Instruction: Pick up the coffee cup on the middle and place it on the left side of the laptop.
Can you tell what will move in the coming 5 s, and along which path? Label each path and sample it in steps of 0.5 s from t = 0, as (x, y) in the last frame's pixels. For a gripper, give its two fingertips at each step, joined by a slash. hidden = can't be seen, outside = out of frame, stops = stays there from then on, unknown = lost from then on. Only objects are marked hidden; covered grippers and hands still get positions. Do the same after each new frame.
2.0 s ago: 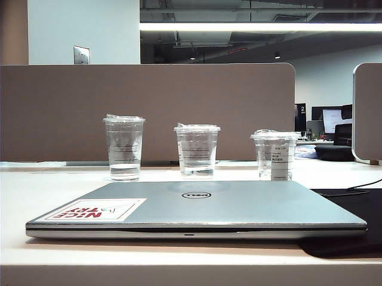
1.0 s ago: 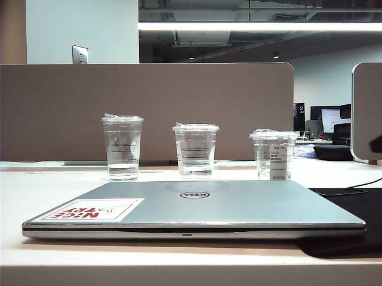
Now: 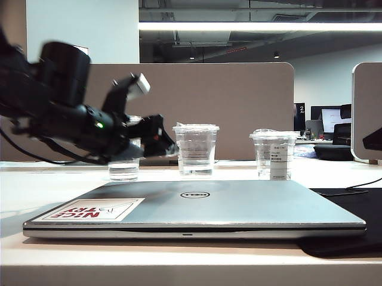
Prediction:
clear lidded plastic coffee cup: (196, 150) (196, 150) (196, 150) (198, 150) (198, 150) (197, 142) (176, 126) (114, 123) (46, 142) (32, 164) (35, 164)
robot's left gripper: (149, 155)/(181, 151) (170, 178)/(200, 174) (185, 169)/(213, 164) (190, 165)/(217, 161) (192, 160)/(215, 156) (195, 159)/(217, 155) (175, 124)/(197, 118) (116, 122)/(143, 119) (17, 151)/(56, 149) (22, 174)/(60, 172) (20, 180)/(65, 176)

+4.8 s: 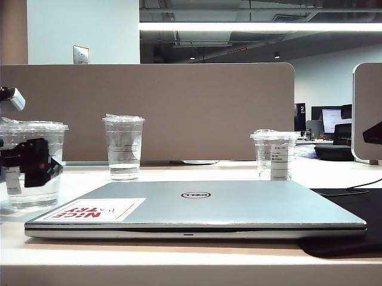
robot's left gripper: (22, 176)/(65, 173) (4, 164)/(51, 161) (2, 118)/(47, 108) (9, 110)/(11, 110) outside outside outside outside outside outside outside
robot's right gripper: (381, 135)/(381, 135) outside outside outside stops

